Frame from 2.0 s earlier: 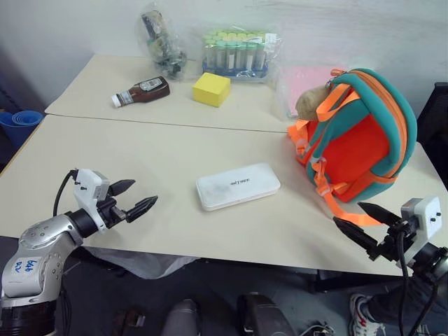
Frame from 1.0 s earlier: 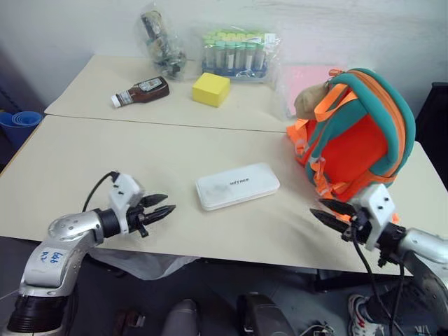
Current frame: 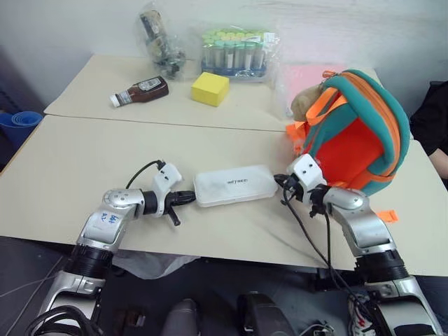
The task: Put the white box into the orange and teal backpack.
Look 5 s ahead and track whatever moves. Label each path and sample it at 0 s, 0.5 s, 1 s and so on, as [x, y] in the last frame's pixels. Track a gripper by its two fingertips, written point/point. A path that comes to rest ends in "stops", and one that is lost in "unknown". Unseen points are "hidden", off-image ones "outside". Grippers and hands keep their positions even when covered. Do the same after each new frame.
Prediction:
white box: [235, 186] [231, 186] [229, 186] [227, 186] [229, 181] [236, 152] [227, 164] [208, 122] [192, 111] [186, 100] [212, 100]
orange and teal backpack: [354, 135] [356, 135] [357, 136] [358, 136] [356, 135] [357, 136] [352, 134] [352, 133] [351, 130] [344, 143] [322, 167]
tan plush zipper charm: [309, 105] [312, 104] [312, 104] [314, 104] [312, 103] [313, 104] [309, 103] [310, 101] [309, 96] [289, 120] [268, 173]
left gripper: [198, 194]/[199, 197] [197, 190]/[199, 191] [195, 186]/[199, 185] [197, 183]/[204, 180] [211, 185]/[217, 182] [219, 160]/[224, 156] [215, 173]/[220, 170] [200, 139]/[204, 133] [188, 130]/[191, 124] [182, 120]/[185, 115] [201, 111]/[204, 117]
right gripper: [274, 175]/[273, 178] [272, 181]/[271, 184] [271, 182]/[269, 185] [270, 183]/[268, 186] [270, 188]/[269, 191] [290, 190]/[287, 195] [309, 181]/[296, 186] [333, 148]/[305, 146] [320, 128]/[295, 130] [300, 151]/[285, 159] [314, 205]/[310, 214]

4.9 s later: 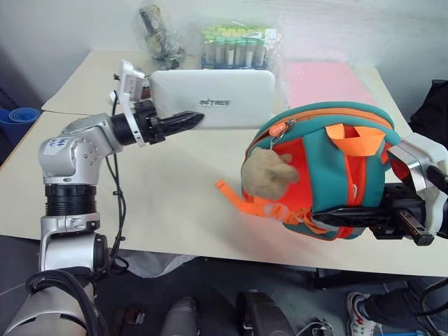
white box: [212, 99] [210, 107] [211, 97] [210, 94] [230, 112] [252, 138] [283, 157] [296, 167] [298, 167] hidden hidden
orange and teal backpack: [322, 169] [323, 162] [323, 164] [323, 163] [326, 161] [326, 163] [332, 165] [333, 165] [327, 160] stops
tan plush zipper charm: [267, 174] [273, 168] [271, 166] [272, 165] [275, 163] [267, 177] [264, 175] [261, 181] [264, 170] stops
left gripper: [201, 111]/[205, 115] [199, 115]/[200, 125] [201, 105]/[203, 116] [200, 102]/[202, 113] [219, 116]/[218, 130] [242, 140]/[241, 156] [277, 156]/[274, 172] [280, 152]/[272, 183] [252, 134]/[249, 169] [253, 140]/[252, 156] [271, 153]/[270, 162]
right gripper: [315, 207]/[311, 216] [311, 195]/[307, 202] [310, 199]/[305, 206] [309, 197]/[305, 205] [309, 195]/[305, 202] [305, 195]/[300, 202] [300, 193]/[294, 199] [294, 190]/[288, 196] stops

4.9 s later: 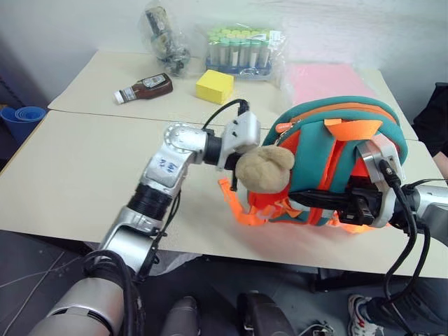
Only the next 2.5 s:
tan plush zipper charm: [264, 169] [253, 158] [253, 153] [229, 153] [230, 175] [233, 184]
left gripper: [282, 162]/[281, 167] [225, 116]/[226, 143] [244, 131]/[246, 152] [229, 142]/[227, 153] [228, 168]/[225, 175] [232, 175]/[230, 187]
right gripper: [294, 189]/[288, 195] [293, 190]/[287, 196] [295, 192]/[289, 199] [300, 193]/[295, 200] [304, 190]/[299, 196] [314, 195]/[309, 201]

